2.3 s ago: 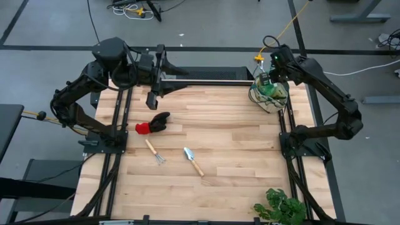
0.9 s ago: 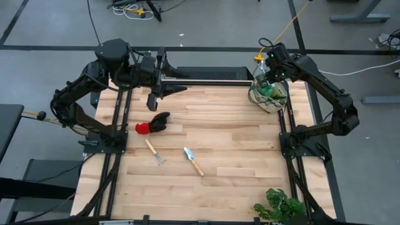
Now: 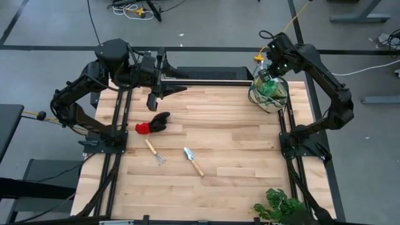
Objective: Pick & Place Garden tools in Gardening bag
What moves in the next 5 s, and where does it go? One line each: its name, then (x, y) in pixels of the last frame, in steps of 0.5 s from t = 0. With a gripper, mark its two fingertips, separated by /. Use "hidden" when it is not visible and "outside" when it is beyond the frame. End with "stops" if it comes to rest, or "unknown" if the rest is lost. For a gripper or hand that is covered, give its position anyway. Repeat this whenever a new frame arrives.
robot's left gripper: (188, 77)/(187, 88) (188, 78)/(187, 89) (188, 78)/(187, 89) (192, 81)/(191, 91) (193, 81)/(191, 92) (191, 77)/(190, 88) (181, 71)/(181, 82) (175, 67)/(176, 77) stops
robot's right gripper: (271, 73)/(272, 73) (266, 75)/(267, 74) (262, 73)/(264, 72) (261, 72)/(264, 71) (259, 74)/(266, 69) (256, 65)/(264, 60) (253, 58)/(259, 50) (248, 65)/(254, 57) (246, 61)/(253, 53) (249, 34)/(257, 27) (249, 33)/(258, 25)

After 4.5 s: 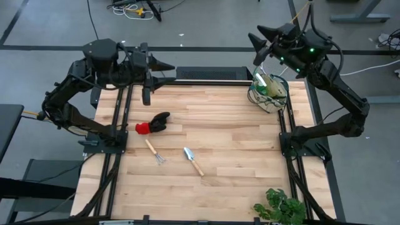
robot's left gripper: (175, 68)/(176, 78) (175, 69)/(176, 79) (174, 71)/(175, 81) (175, 79)/(175, 88) (179, 92)/(180, 100) (177, 105)/(177, 113) (169, 120)/(168, 129) (167, 126)/(166, 135) (163, 133)/(161, 140) (157, 141)/(154, 148) (156, 146)/(152, 153)
robot's right gripper: (249, 34)/(257, 27) (249, 33)/(258, 25) (244, 42)/(251, 34) (237, 65)/(241, 55) (230, 80)/(233, 69) (230, 98)/(231, 86) (230, 105)/(231, 93) (230, 105)/(231, 93) (230, 104)/(231, 93) stops

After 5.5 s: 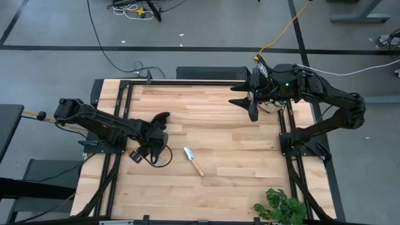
hand rake with wooden handle: (155, 152) (155, 152) (155, 152) (155, 152) (155, 152) (155, 152) (154, 152) (154, 152) (157, 150) (165, 144) (182, 129)
robot's left gripper: (154, 148)/(149, 154) (157, 147)/(152, 151) (155, 147)/(150, 152) (153, 146)/(148, 151) (153, 146)/(148, 151) (153, 146)/(148, 151) (152, 147)/(149, 150) (151, 148)/(149, 150) (154, 148)/(152, 150) (166, 144)/(164, 146) (180, 127)/(179, 130)

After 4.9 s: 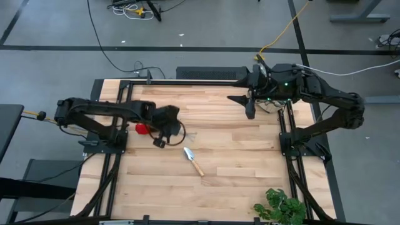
hand rake with wooden handle: (180, 132) (189, 118) (197, 107) (202, 93) (203, 86) (204, 84) (204, 83) (204, 83) (204, 83) (203, 78) (202, 71)
robot's left gripper: (178, 130)/(177, 133) (185, 118)/(184, 121) (195, 110)/(195, 113) (200, 97)/(201, 100) (203, 89)/(203, 93) (203, 88)/(204, 91) (203, 88)/(204, 91) (203, 89)/(204, 92) (204, 88)/(205, 91) (204, 86)/(205, 89) (201, 74)/(202, 76)
robot's right gripper: (228, 97)/(230, 85) (237, 93)/(239, 81) (248, 83)/(252, 71) (251, 81)/(255, 70) (250, 81)/(255, 69) (248, 70)/(254, 57) (238, 78)/(241, 66) (232, 89)/(234, 78) (226, 88)/(226, 78) stops

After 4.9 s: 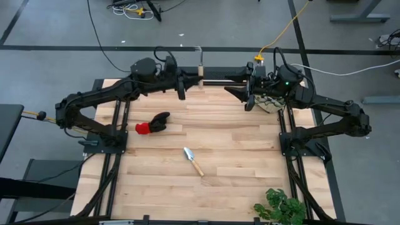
hand rake with wooden handle: (201, 69) (206, 78) (209, 83) (211, 86) (214, 91) (214, 92) (216, 94) (216, 94) (216, 93) stops
robot's left gripper: (202, 76)/(202, 78) (205, 83)/(206, 83) (210, 91)/(210, 91) (211, 94)/(212, 94) (214, 99)/(215, 99) (214, 100)/(215, 100) (215, 102)/(215, 102) (215, 102)/(215, 102) (215, 101)/(215, 102) (215, 100)/(216, 101) (212, 98)/(213, 98)
robot's right gripper: (225, 87)/(225, 77) (224, 87)/(226, 74) (223, 92)/(225, 80) (224, 90)/(224, 83) (218, 93)/(217, 89) (213, 97)/(211, 94) (211, 93)/(210, 91) (211, 92)/(210, 91) (211, 92)/(211, 91) (211, 92)/(211, 91) (212, 89)/(212, 87)

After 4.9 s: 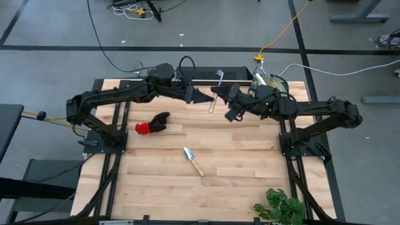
hand rake with wooden handle: (216, 92) (219, 86) (223, 81) (221, 84) (218, 93) (215, 100) (214, 108) (222, 103) (235, 92) (251, 87) (266, 85)
robot's left gripper: (213, 100)/(214, 100) (210, 93)/(211, 93) (208, 81)/(208, 82) (206, 78)/(206, 78) (206, 78)/(206, 78) (206, 78)/(206, 78) (206, 80)/(206, 80) (200, 82)/(200, 82) (196, 83)/(196, 83) (198, 96)/(198, 96) (198, 97)/(198, 97)
robot's right gripper: (212, 89)/(212, 88) (212, 89)/(212, 87) (218, 76)/(219, 74) (215, 81)/(217, 78) (211, 92)/(212, 88) (211, 97)/(212, 92) (209, 112)/(209, 108) (215, 105)/(215, 101) (229, 96)/(230, 92) (244, 90)/(244, 87) (259, 86)/(261, 83)

